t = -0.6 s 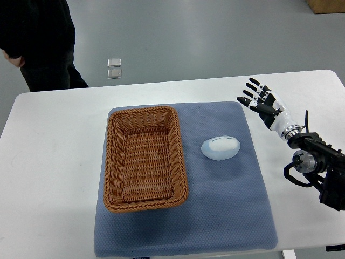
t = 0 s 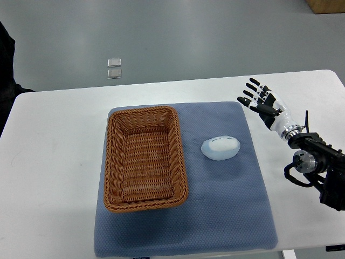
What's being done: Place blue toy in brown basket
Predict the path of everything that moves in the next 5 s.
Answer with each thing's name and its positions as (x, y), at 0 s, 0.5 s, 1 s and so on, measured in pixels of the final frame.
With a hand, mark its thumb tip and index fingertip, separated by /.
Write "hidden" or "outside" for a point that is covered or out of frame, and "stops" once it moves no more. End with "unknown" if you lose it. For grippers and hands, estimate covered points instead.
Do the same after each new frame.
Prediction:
blue plush toy: (220, 148) (220, 148) (220, 148) (220, 148) (220, 148) (221, 148) (220, 143) (204, 128) (169, 110) (148, 135) (146, 158)
five-fingered robot hand: (238, 99)/(250, 79) (231, 103)/(241, 79) (224, 108)/(229, 79) (220, 130)/(208, 95) (224, 156)/(199, 126) (225, 159)/(202, 134) (225, 153)/(207, 134) (207, 136)/(193, 118) (174, 117)/(158, 100) (156, 134)/(134, 114) (161, 133)/(134, 107)

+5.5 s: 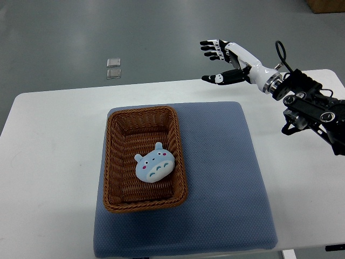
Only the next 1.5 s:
five-fingered robot hand: (202, 78)/(201, 43) (233, 81)/(244, 63) (237, 87)/(250, 72) (239, 91)/(254, 80)

